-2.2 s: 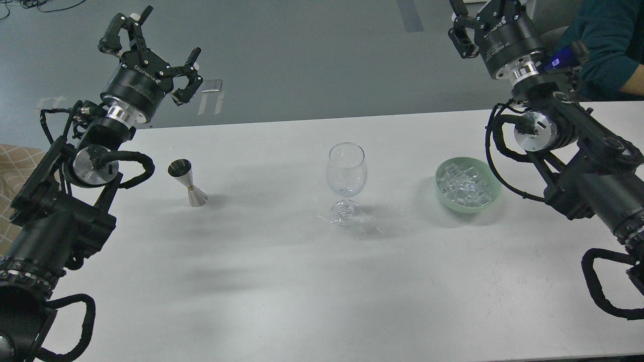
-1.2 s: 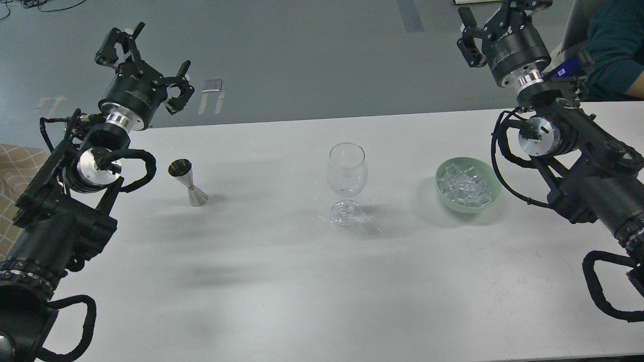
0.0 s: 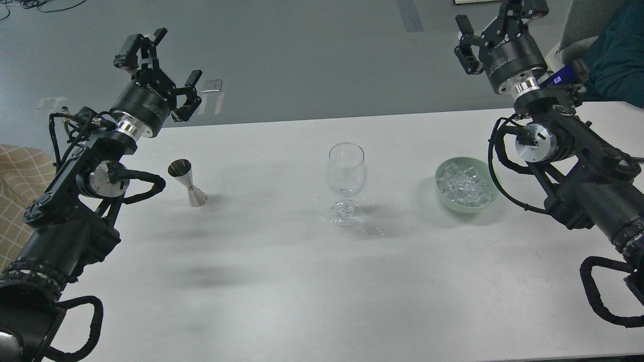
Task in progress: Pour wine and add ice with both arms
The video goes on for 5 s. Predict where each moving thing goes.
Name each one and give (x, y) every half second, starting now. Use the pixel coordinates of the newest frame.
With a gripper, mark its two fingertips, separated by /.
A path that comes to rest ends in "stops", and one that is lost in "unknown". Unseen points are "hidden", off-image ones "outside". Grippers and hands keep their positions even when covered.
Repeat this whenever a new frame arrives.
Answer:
steel jigger: (188, 183) (188, 183) (188, 183) (188, 183) (188, 183) (188, 183) (188, 183) (188, 183) (189, 180) (192, 165) (196, 142)
robot's left gripper: (162, 30)/(196, 68) (167, 26)/(202, 64) (153, 19)/(194, 57) (113, 85)/(162, 118) (147, 176)/(192, 194) (154, 186)/(195, 196) (171, 179)/(210, 189) (181, 172)/(207, 178) (183, 172)/(193, 174) (191, 169)/(191, 169) (194, 136)/(195, 136)
robot's right gripper: outside/(461, 15) outside/(461, 14) outside/(461, 13) outside/(463, 16) outside/(462, 18) outside/(465, 23) outside/(463, 26) outside/(465, 31) stops

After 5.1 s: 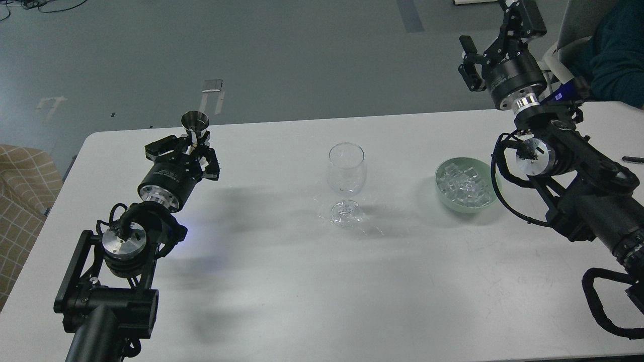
steel jigger: (197, 137) (238, 117) (274, 113) (285, 116) (296, 118) (309, 119) (321, 120) (323, 119) (324, 117) (321, 117) (296, 114)
robot's left gripper: (202, 129)/(203, 129) (238, 111)/(239, 112) (277, 107)/(279, 108) (292, 114)/(293, 115) (302, 116)/(303, 117) (314, 110)/(315, 112) (317, 110)/(319, 112) (319, 109)/(320, 111) (322, 105)/(323, 108) (315, 99)/(316, 102) (311, 90)/(311, 93)
robot's right gripper: outside/(465, 36) outside/(463, 38) (496, 2)/(462, 43) (496, 5)/(462, 46) (495, 10)/(462, 50) (494, 12)/(461, 51) (494, 14)/(461, 54) (488, 17)/(455, 56) (487, 19)/(454, 58) (481, 20)/(449, 59) (479, 21)/(447, 60)

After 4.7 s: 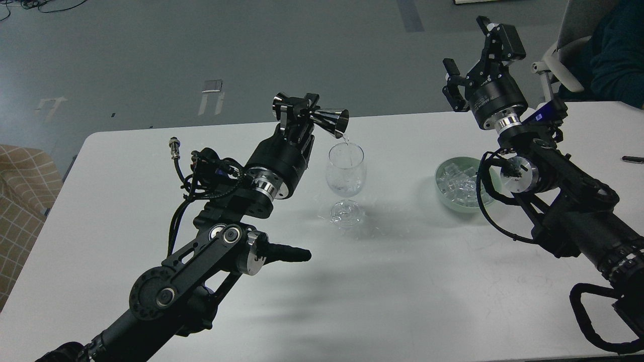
steel jigger: (320, 118) (273, 110) (227, 103) (204, 165) (203, 194) (204, 200) stops
robot's left gripper: (314, 98)/(314, 100) (308, 81)/(308, 84) (237, 87)/(244, 92) (196, 162)/(210, 166) (197, 182)/(213, 187) (192, 183)/(219, 192) (183, 190)/(222, 204) (141, 201)/(182, 221) (45, 85)/(93, 122) (69, 39)/(112, 81) (83, 45)/(125, 85)
robot's right gripper: (480, 20)/(448, 59) (479, 22)/(447, 60) (479, 22)/(447, 60) (478, 21)/(446, 60) (477, 24)/(445, 62) (478, 24)/(446, 62) (478, 24)/(446, 63) (478, 24)/(446, 62) (475, 16)/(456, 58) (461, 127)/(486, 126) (478, 180)/(499, 175)

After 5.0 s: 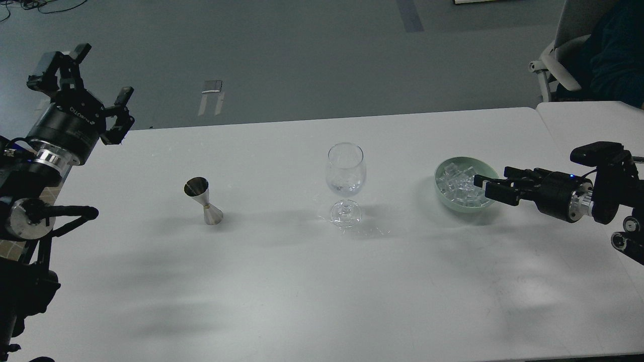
clear ice cube: (463, 180) (463, 180) (463, 180) (463, 180) (463, 180) (463, 180) (464, 178) (467, 174) (469, 171) (461, 95) (376, 91)
robot's right gripper: (479, 180)/(500, 174) (467, 182)/(486, 177) (470, 181)/(490, 177) (461, 181)/(480, 177) (460, 185)/(479, 181) (459, 186)/(478, 183) (461, 186)/(474, 185) (460, 187)/(471, 185) (464, 178)/(474, 176) (473, 108)/(483, 106) (369, 101)/(378, 93)

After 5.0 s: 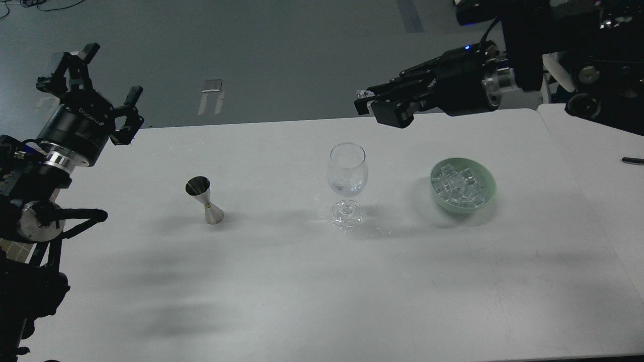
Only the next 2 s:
clear ice cube: (363, 96) (349, 130) (346, 139) (347, 166) (347, 187)
robot's right gripper: (361, 112)/(369, 103) (349, 143)/(358, 133) (346, 151)/(356, 140) (346, 160)/(359, 147) (317, 60)/(353, 48)

